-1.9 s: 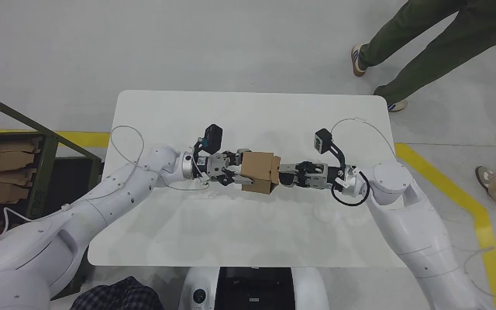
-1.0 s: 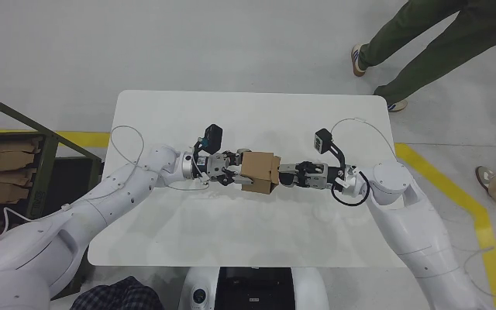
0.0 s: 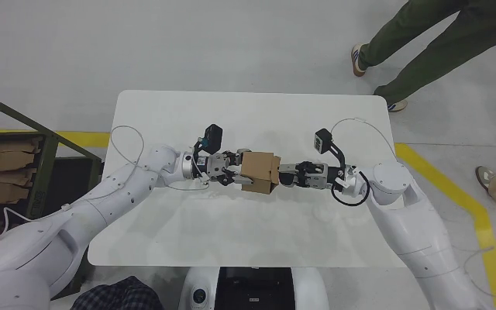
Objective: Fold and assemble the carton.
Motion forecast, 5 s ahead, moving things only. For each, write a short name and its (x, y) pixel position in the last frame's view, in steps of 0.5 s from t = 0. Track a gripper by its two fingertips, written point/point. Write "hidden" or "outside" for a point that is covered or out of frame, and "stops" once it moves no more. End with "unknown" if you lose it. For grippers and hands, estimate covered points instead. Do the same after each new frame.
brown cardboard carton: (260, 172) (260, 172) (263, 177) (263, 177) (263, 177) (263, 177) (264, 186) (266, 195) (266, 195) (266, 195) (272, 192)
robot's left gripper: (253, 156)/(253, 182) (253, 156)/(253, 182) (245, 146)/(247, 187) (242, 143)/(247, 185) (235, 137)/(245, 176) (228, 133)/(244, 166) (223, 133)/(242, 162) (225, 129)/(244, 160) (218, 127)/(237, 157) (214, 129)/(234, 158) (214, 129)/(233, 159)
robot's right gripper: (278, 168)/(279, 173) (278, 168)/(279, 173) (284, 157)/(286, 179) (290, 156)/(295, 181) (295, 156)/(298, 183) (289, 156)/(289, 183) (285, 156)/(285, 184) (289, 157)/(287, 182) (275, 186)/(290, 198) (267, 196)/(282, 204) (278, 193)/(283, 195)

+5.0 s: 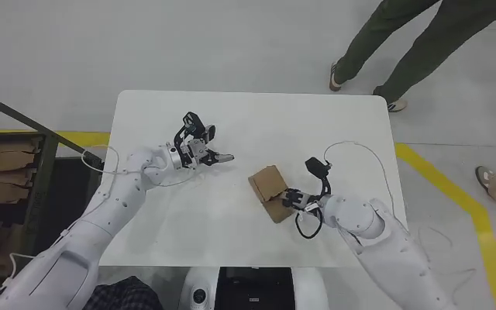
brown cardboard carton: (272, 192) (268, 182) (275, 183) (280, 184) (279, 184) (278, 184) (273, 184) (269, 186) stops
robot's left gripper: (214, 129)/(233, 159) (215, 129)/(233, 159) (210, 131)/(223, 163) (236, 151)/(239, 193) (236, 145)/(242, 187) (242, 153)/(242, 199) (249, 157)/(247, 204) (255, 160)/(252, 207) (257, 167)/(255, 203) (255, 161)/(252, 207) (257, 165)/(256, 204)
robot's right gripper: (278, 193)/(283, 195) (280, 187)/(280, 187) (294, 183)/(295, 183) (294, 180)/(294, 180) (292, 185)/(293, 185) (292, 176)/(292, 176) (284, 176)/(285, 176) (280, 180)/(281, 179) stops

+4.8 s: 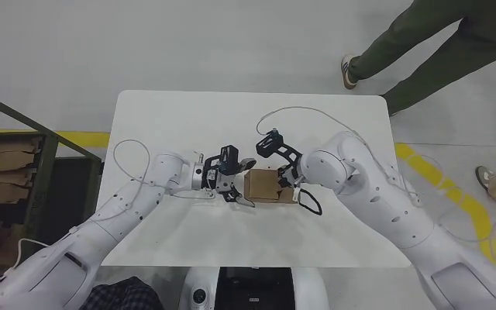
brown cardboard carton: (267, 186) (268, 187) (268, 185) (268, 183) (268, 181) (264, 175) (266, 176) (268, 178) stops
robot's left gripper: (255, 162)/(253, 208) (258, 169)/(257, 202) (256, 170)/(256, 201) (255, 170)/(255, 198) (253, 169)/(253, 195) (247, 164)/(248, 190) (248, 166)/(249, 192) (251, 167)/(252, 194) stops
robot's right gripper: (280, 179)/(280, 179) (277, 181)/(278, 181) (267, 188)/(296, 165) (269, 189)/(302, 165) (274, 181)/(308, 160) (281, 189)/(298, 174) (282, 190)/(282, 190) (273, 181)/(273, 181) (282, 168)/(282, 168) (274, 174)/(274, 174) (299, 161)/(299, 161)

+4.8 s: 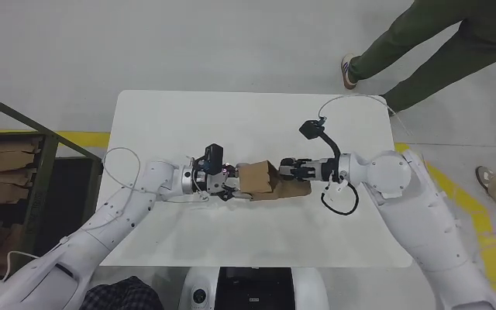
robot's right gripper: (278, 170)/(278, 170) (320, 169)/(320, 169) (293, 174)/(293, 174) (282, 176)/(282, 176) (280, 178)/(284, 178) (279, 177)/(283, 176) (281, 174)/(285, 175) (279, 175)/(282, 175) (279, 172)/(280, 173) (278, 170)/(278, 170) (277, 172)/(281, 173)

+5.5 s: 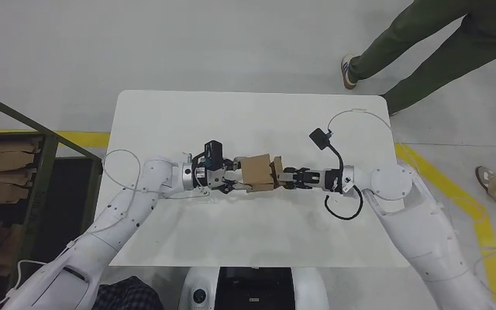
robot's right gripper: (278, 176)/(281, 177) (279, 176)/(280, 177) (277, 174)/(278, 174) (273, 174)/(273, 174) (276, 172)/(277, 172) (273, 171)/(273, 171) (278, 166)/(279, 167) (278, 163)/(278, 163) (272, 167)/(272, 167) (275, 168)/(275, 168) (270, 173)/(270, 173)

